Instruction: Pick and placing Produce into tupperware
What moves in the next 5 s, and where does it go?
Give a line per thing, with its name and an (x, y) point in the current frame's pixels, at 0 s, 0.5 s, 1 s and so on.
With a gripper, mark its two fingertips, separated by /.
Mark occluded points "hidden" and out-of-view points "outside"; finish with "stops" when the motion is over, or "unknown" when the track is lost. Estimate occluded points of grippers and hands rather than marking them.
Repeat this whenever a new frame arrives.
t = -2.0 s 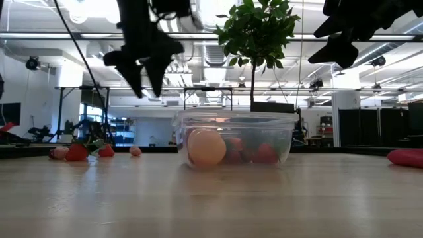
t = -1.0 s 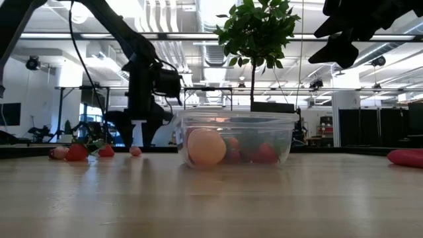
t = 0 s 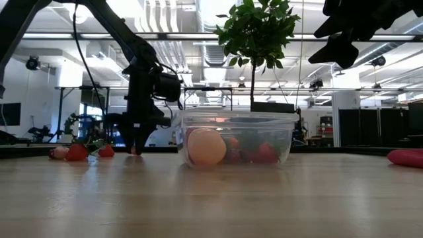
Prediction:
small pale pink strawberry: (135, 151) (174, 85) (204, 71) (218, 116) (225, 136) (228, 143) stops
red strawberry: (106, 151) (106, 151) (106, 151) (106, 151) (106, 151) (106, 151) (106, 151) (130, 128) (172, 89) (206, 78) hidden
robot's left gripper: (130, 152)/(137, 153) (153, 121)/(158, 118) (208, 70)/(212, 59) (195, 91)/(204, 74) (110, 110)/(121, 110) (105, 134)/(109, 137) (100, 148)/(101, 151) (102, 152)/(103, 154) (131, 132)/(134, 130) (201, 86)/(203, 78) (187, 113)/(198, 99)

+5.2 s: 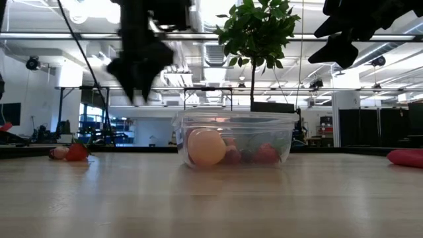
dark red cherry: hidden hidden hidden hidden hidden (112, 139) (211, 30) (241, 80) (230, 138) stops
robot's left gripper: (136, 105)/(148, 104) (81, 126)/(96, 130) (78, 149)/(94, 151) (78, 150)/(90, 152) (86, 151)/(93, 152) (113, 135)/(117, 134) (210, 34)/(213, 26) (234, 79)/(243, 65) (145, 93)/(150, 86) (91, 109)/(90, 107) (69, 129)/(73, 127)

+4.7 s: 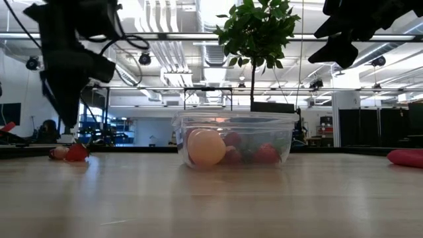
large red strawberry: (77, 152) (80, 152) (83, 152) (83, 153) (61, 153) (28, 154) (28, 154) (28, 154) (30, 154) (36, 154) (54, 153)
robot's left gripper: (73, 125)/(75, 122) (71, 137)/(74, 134) (65, 147)/(69, 146) (82, 137)/(72, 129) (96, 145)/(82, 145) (89, 145)/(77, 146) (43, 119)/(66, 117) (14, 133)/(44, 135) (15, 146)/(46, 148) (21, 154)/(42, 156) (58, 143)/(67, 143)

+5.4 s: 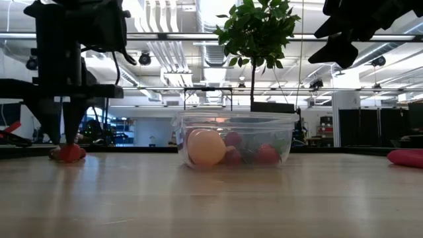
large red strawberry: (70, 153) (70, 153) (70, 153) (69, 153) (92, 133) (197, 72) (254, 123) (266, 133) stops
robot's left gripper: (59, 142)/(69, 142) (54, 142)/(81, 141) (57, 149)/(84, 147) (54, 157)/(80, 155) (69, 153)/(84, 151) (200, 71)/(208, 58) (220, 115)/(233, 102) (105, 104)/(119, 107) (83, 135)/(102, 138) (70, 149)/(89, 153) (77, 152)/(89, 155)

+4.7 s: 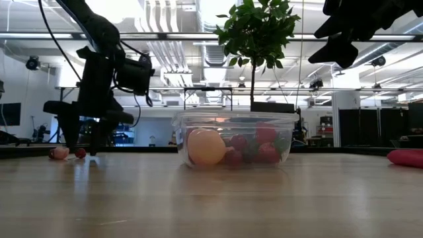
dark red cherry: (80, 153) (80, 153) (95, 143) (165, 90) (225, 90) (252, 138) (253, 139) stops
small pale pink strawberry: (60, 153) (60, 153) (60, 153) (60, 153) (60, 153) (60, 153) (60, 153) (60, 153) (63, 153) (68, 153) (79, 153)
dark red cherry: (54, 153) (54, 153) (54, 153) (54, 153) (54, 153) (54, 153) (54, 153) (54, 153) hidden hidden (71, 153)
robot's left gripper: (73, 150)/(92, 154) (76, 154)/(86, 156) (78, 154)/(85, 155) (156, 110)/(162, 105) (226, 80)/(231, 71) (180, 101)/(194, 89) (65, 123)/(84, 123) (55, 141)/(77, 140) (55, 152)/(76, 153) (61, 155)/(75, 156) (73, 149)/(86, 150)

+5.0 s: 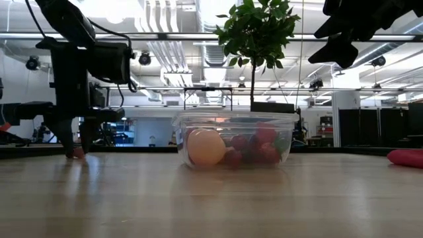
small pale pink strawberry: (79, 153) (81, 152) (81, 152) (81, 152) (81, 152) (81, 152) (80, 152) (80, 152) (90, 147) (136, 122) (183, 97)
robot's left gripper: (73, 149)/(86, 150) (94, 135)/(105, 135) (80, 138)/(94, 141) (78, 146)/(90, 152) (82, 149)/(91, 154) (81, 152)/(89, 155) (81, 152)/(88, 154) (80, 154)/(84, 154) (78, 154)/(80, 154) (78, 154)/(80, 154) (157, 109)/(159, 105)

